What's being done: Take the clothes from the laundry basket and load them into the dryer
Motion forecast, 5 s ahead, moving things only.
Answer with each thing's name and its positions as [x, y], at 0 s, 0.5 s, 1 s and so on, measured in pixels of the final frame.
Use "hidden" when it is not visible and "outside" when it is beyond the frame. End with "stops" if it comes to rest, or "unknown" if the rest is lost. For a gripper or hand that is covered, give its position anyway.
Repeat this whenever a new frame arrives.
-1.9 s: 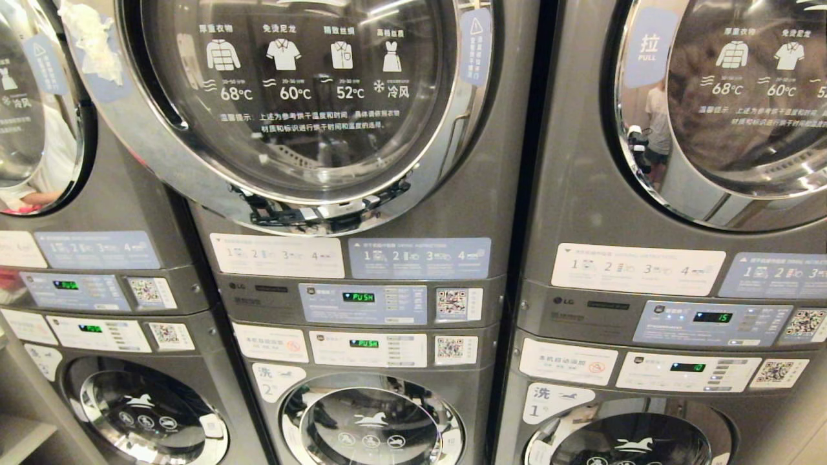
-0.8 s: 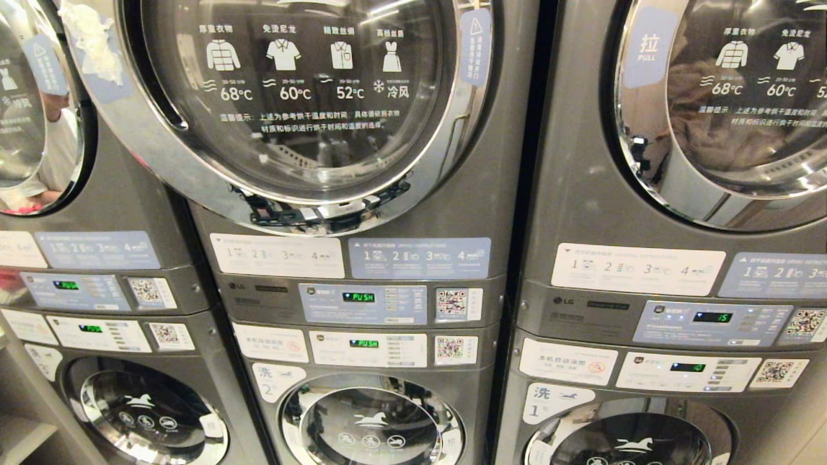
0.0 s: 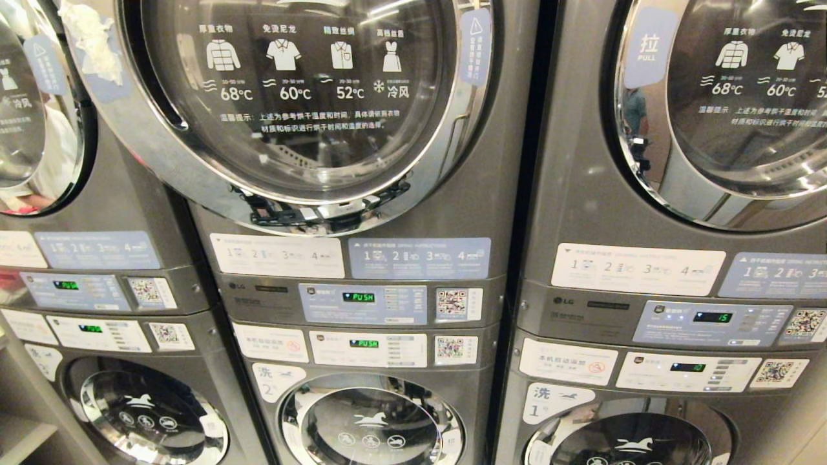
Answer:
round glass dryer door with chrome rim: [287, 46] [287, 46] [287, 46] [286, 47] [273, 45] [234, 30] [201, 20] [191, 18] stops

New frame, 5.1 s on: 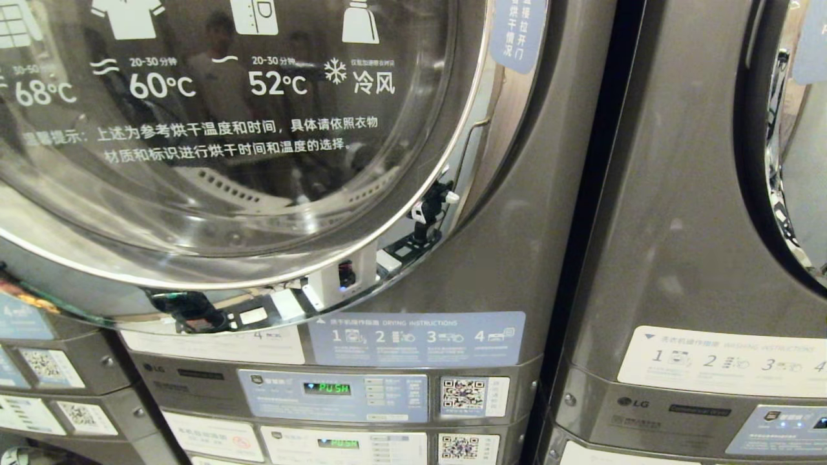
round glass dryer door with chrome rim: [193, 18] [212, 22] [230, 25] [237, 26] [245, 27] [253, 29] [261, 31] [269, 35] [275, 37] [262, 26] [269, 31]

